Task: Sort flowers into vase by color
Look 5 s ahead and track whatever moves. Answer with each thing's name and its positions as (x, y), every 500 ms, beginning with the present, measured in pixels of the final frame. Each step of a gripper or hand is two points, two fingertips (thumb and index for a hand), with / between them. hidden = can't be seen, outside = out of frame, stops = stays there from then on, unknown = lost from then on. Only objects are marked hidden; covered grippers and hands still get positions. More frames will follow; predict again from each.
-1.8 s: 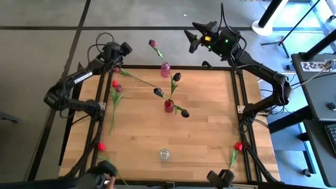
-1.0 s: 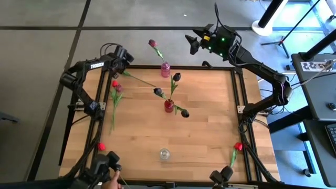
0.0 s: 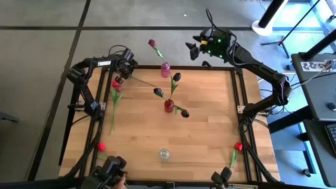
purple tulip: (131, 77) (133, 59) (137, 46) (153, 55) (164, 64) (169, 49) (171, 39) (167, 47) (163, 53) stops
hand on the right: outside outside outside outside outside outside outside (173, 188)/(178, 186) (187, 188)/(193, 184) outside outside
robot's left gripper: (130, 78)/(131, 76) (134, 66)/(134, 66) (138, 45)/(138, 45) (156, 57)/(156, 57) (163, 65)/(164, 65) (153, 62)/(155, 65) (138, 67)/(141, 71) (134, 71)/(137, 74) (126, 86)/(130, 89) (116, 101)/(121, 102) (116, 96)/(121, 96)
robot's right gripper: (186, 43)/(193, 38) (192, 40)/(200, 32) (185, 48)/(188, 39) (162, 53)/(165, 44) (157, 59)/(158, 54) (162, 45)/(162, 45) (167, 31)/(167, 31) (165, 39)/(166, 38) (167, 57)/(172, 50) (180, 70)/(184, 61) (193, 102)/(194, 91)

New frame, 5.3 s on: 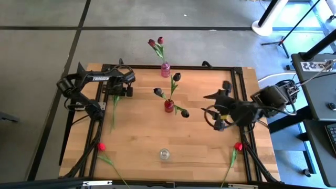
purple tulip: (116, 105) (122, 104) (134, 100) (147, 96) (160, 92) (160, 92) (164, 85) (171, 59) (173, 38) (171, 43) (170, 47)
robot's left gripper: (115, 95)/(120, 96) (124, 96)/(124, 96) (141, 84)/(141, 84) (149, 82)/(149, 82) (159, 88)/(159, 88) (160, 90)/(160, 90) (152, 83)/(152, 86) (141, 85)/(142, 88) (140, 86)/(141, 88) (138, 81)/(140, 84) (137, 75)/(139, 77)
robot's right gripper: (201, 108)/(204, 97) (201, 98)/(204, 88) (187, 95)/(188, 85) (164, 95)/(165, 84) (158, 89)/(159, 80) (154, 88)/(154, 87) (158, 81)/(158, 80) (175, 43)/(175, 43) (173, 29)/(173, 29) (172, 34)/(172, 34) (170, 36)/(170, 36)

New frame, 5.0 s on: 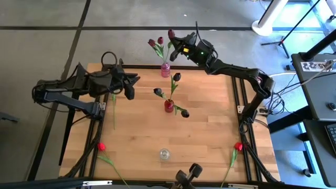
purple tulip: (170, 47) (170, 47) (170, 47) (170, 47) (167, 55) (164, 62) stops
robot's left gripper: (137, 75)/(139, 77) (132, 72)/(134, 74) (131, 75)/(133, 77) (129, 79)/(131, 81) (124, 82)/(126, 83) (122, 86)/(125, 87) (117, 92)/(121, 92) (112, 93)/(115, 93) (108, 94)/(113, 94) (109, 93)/(113, 93) (113, 91)/(118, 91)
robot's right gripper: (170, 36)/(170, 36) (171, 35)/(171, 35) (172, 33)/(172, 33) (170, 38)/(171, 37) (168, 50)/(171, 48) (170, 59)/(177, 53) (182, 70)/(186, 61) (191, 78)/(194, 67) stops

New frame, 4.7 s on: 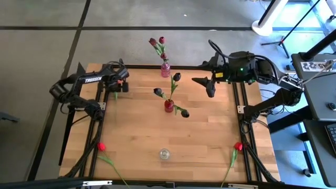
red tulip: (117, 99) (118, 99) (123, 98) (125, 89) (133, 106) (146, 129) (156, 139) (159, 141) (161, 143) (162, 146) (158, 148)
robot's left gripper: (112, 91)/(116, 91) (115, 92)/(120, 91) (120, 92)/(121, 92) (132, 84)/(132, 84) (130, 97)/(130, 97) (148, 131)/(148, 131) (158, 142)/(158, 142) (160, 141)/(160, 141) (163, 143)/(163, 143) (164, 148)/(162, 152) (158, 145)/(155, 152)
robot's right gripper: (192, 79)/(196, 69) (192, 79)/(196, 69) (192, 78)/(195, 68) (204, 90)/(204, 76) (199, 98)/(200, 85) (196, 93)/(201, 82) (197, 112)/(203, 102) (199, 119)/(204, 109) (199, 119)/(204, 109) (198, 135)/(203, 127) (212, 148)/(221, 146)

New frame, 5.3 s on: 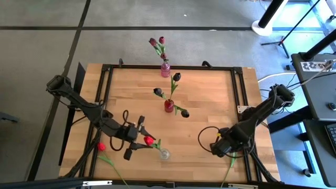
red tulip: (233, 161) (233, 161) (233, 161) (233, 162) (228, 162) (204, 153) (182, 144) (178, 142) (180, 147) stops
robot's left gripper: (156, 141)/(153, 148) (156, 141)/(153, 149) (150, 139)/(147, 149) (131, 136)/(130, 144) (134, 126)/(135, 134) (139, 119)/(141, 127) (139, 125)/(141, 132) (131, 140)/(133, 146) (118, 155)/(122, 158) (113, 162)/(117, 164) (106, 165)/(112, 168)
robot's right gripper: (222, 153)/(232, 152) (221, 154)/(231, 152) (227, 156)/(237, 154) (230, 155)/(239, 154) (226, 153)/(226, 153) (194, 140)/(194, 140) (181, 138)/(181, 138) (179, 140)/(179, 140) (183, 153)/(183, 153) (186, 148)/(186, 148) (183, 151)/(183, 151)

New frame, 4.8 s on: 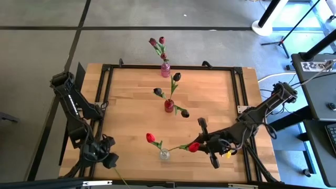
red tulip: (184, 148) (181, 148) (177, 148) (173, 146) stops
red tulip: (111, 163) (111, 163) (111, 163) (111, 163) (112, 163) (118, 160) (122, 159) (122, 158) (127, 151) (132, 139) (138, 147)
robot's left gripper: (110, 163)/(115, 166) (104, 163)/(111, 165) (103, 154)/(111, 155) (104, 153)/(112, 154) (102, 153)/(109, 155) (107, 154)/(114, 156) (123, 147)/(131, 148) (116, 150)/(123, 151) (125, 146)/(126, 146) (133, 129)/(133, 129) (142, 150)/(142, 150)
robot's right gripper: (186, 149)/(186, 149) (182, 152)/(182, 152) (182, 151)/(180, 141) (182, 151)/(180, 139) (182, 149)/(180, 137) (182, 149)/(180, 137) (180, 145)/(179, 134) (180, 145)/(179, 133) (183, 139)/(183, 127) (193, 129)/(193, 117) (193, 130)/(192, 118)

